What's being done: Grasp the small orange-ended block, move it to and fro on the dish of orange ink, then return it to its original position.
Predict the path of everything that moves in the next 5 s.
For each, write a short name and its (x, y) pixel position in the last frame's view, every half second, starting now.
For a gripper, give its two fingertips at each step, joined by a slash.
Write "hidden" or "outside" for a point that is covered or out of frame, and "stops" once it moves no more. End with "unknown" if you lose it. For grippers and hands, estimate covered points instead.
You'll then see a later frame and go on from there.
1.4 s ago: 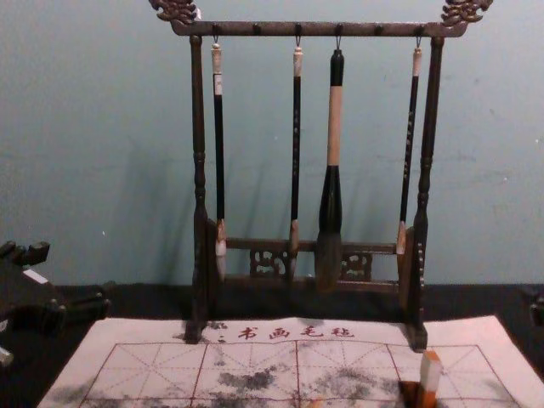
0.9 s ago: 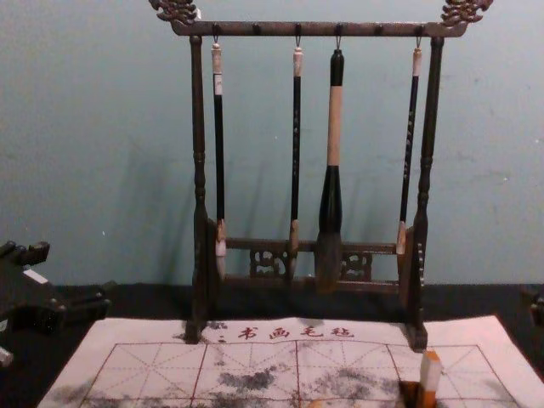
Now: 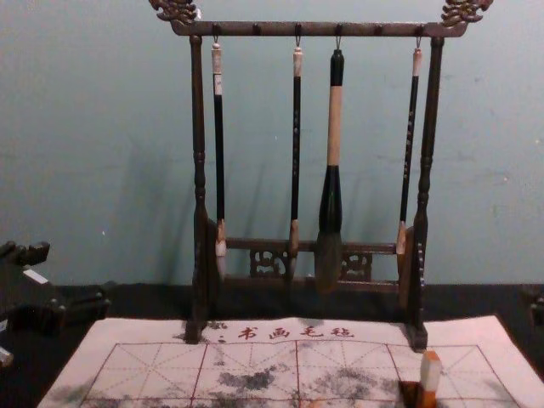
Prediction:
small orange-ended block: (428, 390) (428, 390) (428, 390) (428, 390) (428, 390) (428, 390) (428, 390) (428, 390) (430, 389) (429, 388) (429, 372)
robot's right gripper: (528, 293)/outside (528, 293)/outside (513, 312)/outside (470, 348)/(534, 319) (417, 363)/(484, 337) (394, 367)/(462, 343) (391, 368)/(458, 344) (398, 365)/(450, 346) (417, 359)/(436, 352) (423, 358)/(433, 354) (422, 342)/(432, 339)

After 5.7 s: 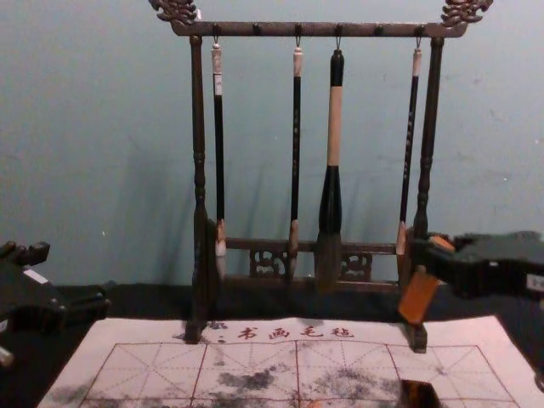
small orange-ended block: (426, 280) (348, 304) (307, 364) (300, 380) (296, 394) (304, 396) (309, 395) (316, 399) (311, 404) (301, 406) (288, 406)
robot's right gripper: (420, 246)/(429, 242) (336, 274)/(342, 267) (289, 334)/(294, 325) (275, 358)/(281, 350) (275, 371)/(280, 362) (282, 374)/(287, 365) (289, 371)/(294, 362) (296, 374)/(301, 366) (292, 391)/(297, 381) (281, 396)/(286, 386) (264, 388)/(270, 379)

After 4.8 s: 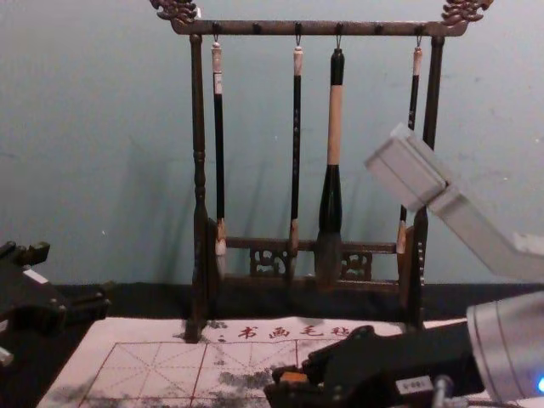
small orange-ended block: (294, 406) (280, 406) (282, 398) (296, 392) (312, 394) (318, 404) (304, 406) (284, 406) (278, 406) (287, 399) (302, 396)
robot's right gripper: (271, 391)/(277, 381) (256, 390)/(262, 381) (255, 373)/(260, 365) (273, 367)/(278, 359) (292, 369)/(298, 361) (299, 382)/(305, 374) (282, 395)/(288, 386) (260, 394)/(266, 386) (252, 387)/(258, 379) (261, 377)/(267, 369) (281, 370)/(287, 363)

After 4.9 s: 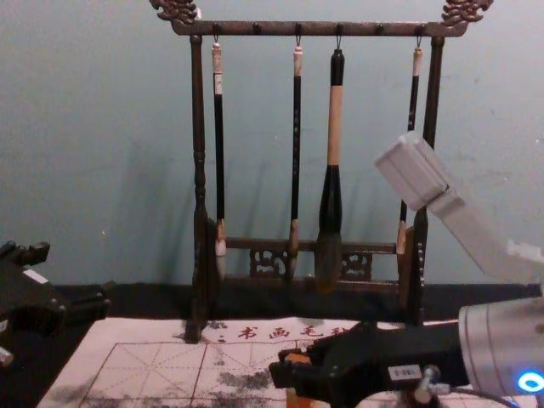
small orange-ended block: (298, 395) (317, 397) (329, 402) (313, 404) (297, 406) (291, 405) (287, 402) (287, 396) (293, 384) (298, 373) (328, 321)
robot's right gripper: (277, 370)/(284, 363) (297, 372)/(303, 364) (308, 378)/(314, 370) (292, 389)/(298, 381) (275, 392)/(282, 385) (262, 384)/(268, 377) (259, 379)/(266, 372) (268, 371)/(275, 365) (275, 368)/(282, 361) (279, 349)/(285, 343) (303, 282)/(310, 278)

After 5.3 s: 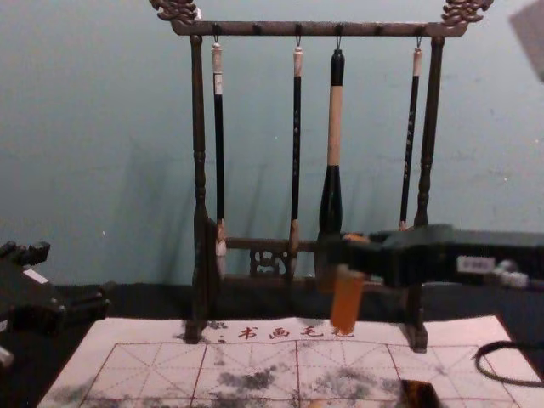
small orange-ended block: (349, 284) (416, 292) (446, 322) (444, 347) (435, 354) (434, 357) (431, 362) (428, 372) (425, 383) (423, 390) (423, 391)
robot's right gripper: (336, 246)/(343, 243) (412, 252)/(420, 250) (436, 285)/(445, 283) (432, 308)/(441, 306) (423, 314)/(433, 312) (422, 317)/(431, 314) (419, 322)/(428, 320) (414, 341)/(423, 339) (409, 356)/(418, 353) (410, 359)/(419, 356) (404, 360)/(422, 355)

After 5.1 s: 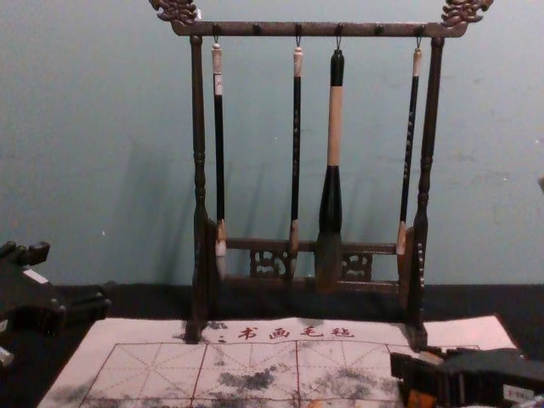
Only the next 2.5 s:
robot's right gripper: (402, 360)/(423, 354) (385, 364)/(436, 350) (383, 338)/(445, 322) (446, 271)/(515, 257) (469, 350)/(538, 331) (469, 346)/(539, 326)

